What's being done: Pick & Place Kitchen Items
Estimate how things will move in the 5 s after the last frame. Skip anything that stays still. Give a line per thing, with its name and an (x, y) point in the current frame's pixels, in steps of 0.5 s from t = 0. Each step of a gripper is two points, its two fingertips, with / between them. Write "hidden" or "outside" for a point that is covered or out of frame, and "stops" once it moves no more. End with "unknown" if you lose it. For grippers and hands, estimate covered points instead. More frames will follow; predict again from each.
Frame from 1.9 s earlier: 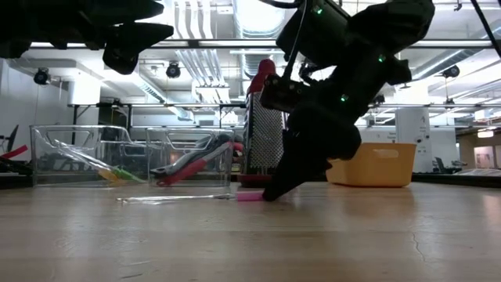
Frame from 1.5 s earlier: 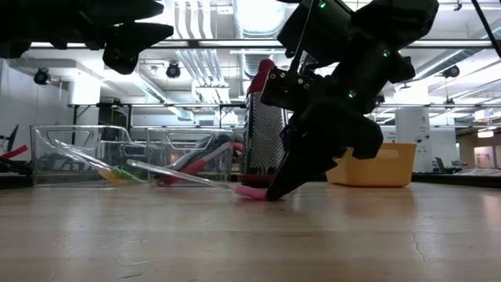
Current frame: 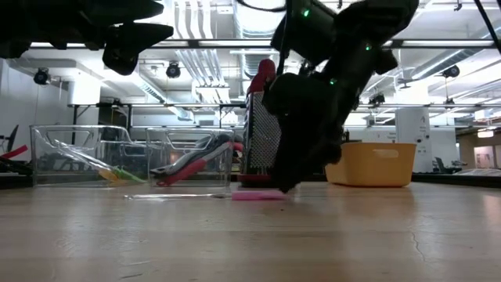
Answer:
pink spatula with clear handle: (210, 196) (210, 196) (208, 196) (216, 192) (224, 166) (231, 140) (236, 115) (236, 92) (237, 88) stops
robot's left gripper: (177, 30)/(169, 10) (177, 30)/(169, 10) (177, 29)/(169, 8) (177, 29)/(169, 8) (177, 30)/(169, 10) (176, 35)/(168, 15) (176, 40)/(168, 19) (174, 50)/(165, 30) (182, 78)/(178, 60) (187, 82)/(182, 63) (196, 80)/(191, 61)
robot's right gripper: (271, 182)/(280, 187) (266, 177)/(275, 188) (264, 211)/(272, 219) (278, 223)/(279, 224) (279, 190)/(279, 190) (278, 165)/(278, 165) (283, 108)/(283, 108) (286, 93)/(286, 94) stops

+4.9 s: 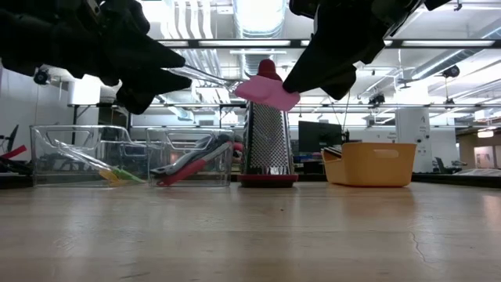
pink spatula with clear handle: (236, 86) (237, 86) (238, 92) (221, 99) (170, 79) (151, 87) (135, 107) (132, 135) (123, 178) stops
robot's left gripper: (194, 83)/(189, 64) (195, 77)/(190, 63) (195, 66)/(194, 64) (187, 80)/(187, 79) (137, 45)/(139, 45) (139, 61)/(141, 63) (130, 91)/(131, 92) (123, 112)/(125, 114) (122, 108)/(134, 112) (179, 80)/(184, 77) (197, 47)/(197, 47)
robot's right gripper: (287, 90)/(287, 91) (287, 90)/(287, 91) (287, 89)/(287, 91) (294, 91)/(293, 104) (298, 92)/(296, 110) (298, 93)/(296, 110) (297, 95)/(296, 108) (297, 98)/(296, 106) (297, 100)/(296, 103) (289, 100)/(289, 105) (285, 98)/(285, 99)

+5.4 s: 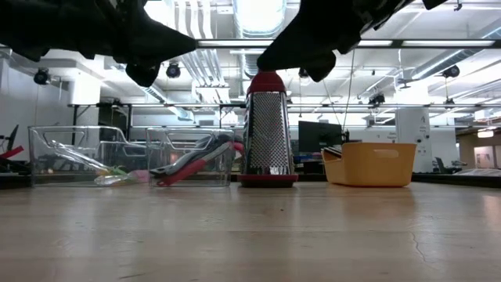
robot's left gripper: (199, 45)/(199, 43) (200, 44)/(200, 42) (200, 45)/(200, 43) (200, 44)/(200, 42) (200, 44)/(199, 42) (179, 35)/(179, 35) (158, 58)/(158, 57) (139, 37)/(138, 37) (122, 49)/(122, 48) (119, 72)/(119, 72) (120, 76)/(119, 75)
robot's right gripper: (260, 66)/(260, 66) (256, 44)/(256, 44) (301, 12)/(300, 12) (338, 21)/(338, 22) (354, 31)/(354, 31) (378, 44)/(377, 44) (393, 25)/(393, 26) (416, 51)/(416, 52) (431, 42)/(430, 42) (430, 57)/(430, 57) (430, 60)/(430, 60)

